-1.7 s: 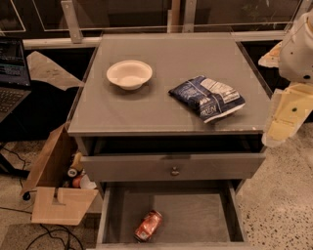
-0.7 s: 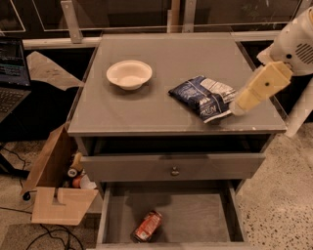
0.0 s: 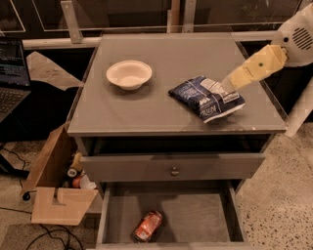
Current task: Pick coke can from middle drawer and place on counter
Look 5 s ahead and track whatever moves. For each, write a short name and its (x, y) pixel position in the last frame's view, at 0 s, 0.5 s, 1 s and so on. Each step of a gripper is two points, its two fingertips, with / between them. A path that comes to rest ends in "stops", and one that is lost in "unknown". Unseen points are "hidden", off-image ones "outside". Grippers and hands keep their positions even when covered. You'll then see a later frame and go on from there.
yellow two-finger gripper: (225, 86)/(262, 55) (234, 98)/(268, 72) (244, 109)/(275, 89) (248, 121)/(278, 107) (245, 125)/(276, 114) (239, 131)/(270, 120) (224, 149)/(256, 140) (202, 171)/(235, 161) (189, 183)/(223, 173) (176, 192)/(212, 181) (155, 204)/(197, 193)

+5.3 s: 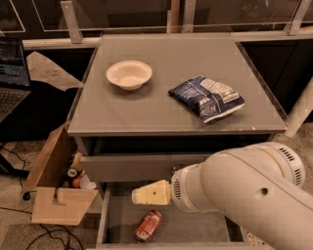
yellow two-finger gripper: (134, 197)/(177, 191) (135, 196)/(178, 192) (138, 194)/(181, 193) (140, 192)/(183, 194) (142, 192)/(185, 197) (143, 192)/(187, 199) (145, 192)/(189, 202) (136, 200)/(188, 214) (128, 207)/(183, 222) (129, 206)/(181, 220) (129, 208)/(181, 218)

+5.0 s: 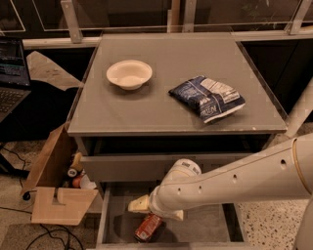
yellow two-finger gripper: (129, 208)/(181, 218) (129, 207)/(180, 219) (130, 207)/(179, 220) (130, 208)/(178, 222) (128, 211)/(177, 223) (129, 213)/(177, 224) (131, 212)/(178, 223) (132, 215)/(178, 226) (133, 218)/(178, 229) (137, 220)/(175, 229) (140, 223)/(171, 229)

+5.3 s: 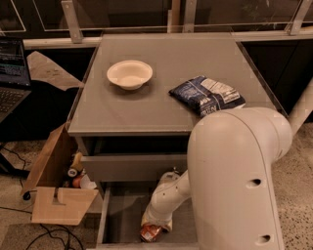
red coke can: (154, 226) (159, 225) (165, 225) (169, 225) (169, 226) (169, 228) (168, 229) (168, 237) (162, 230) (153, 215) (144, 201)
yellow two-finger gripper: (143, 224)/(169, 229) (148, 222)/(173, 227) (154, 220)/(176, 225) (157, 220)/(178, 223) (157, 222)/(177, 222) (157, 225)/(175, 221) (156, 225)/(175, 220) (154, 236)/(176, 221) (145, 232)/(170, 209) (134, 221)/(161, 190) (122, 210)/(153, 172)

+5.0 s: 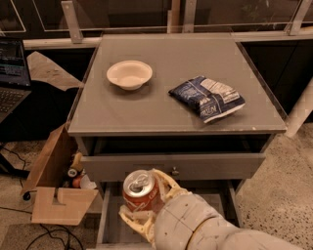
red coke can: (144, 201) (138, 201) (130, 189) (121, 140) (119, 100) (120, 75) (114, 76) (107, 79) (107, 82) (111, 81) (118, 80)
yellow two-finger gripper: (122, 210)/(153, 172) (117, 212)/(147, 170) (109, 200)/(139, 156) (98, 151)/(132, 106) (94, 111)/(130, 67) (96, 85)/(132, 46) (91, 83)/(124, 49) (87, 85)/(116, 55) (89, 86)/(116, 59) (95, 84)/(121, 60) (102, 82)/(128, 62)

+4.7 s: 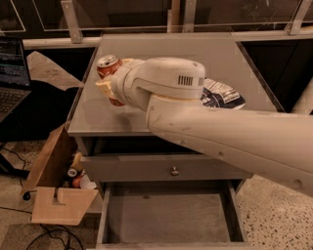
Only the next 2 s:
red coke can: (113, 81) (118, 80) (117, 81) (119, 85) (124, 97)
yellow two-finger gripper: (96, 83)/(122, 61) (101, 82)/(127, 62) (101, 83)/(127, 62) (97, 87)/(131, 59) (87, 98)/(147, 51)

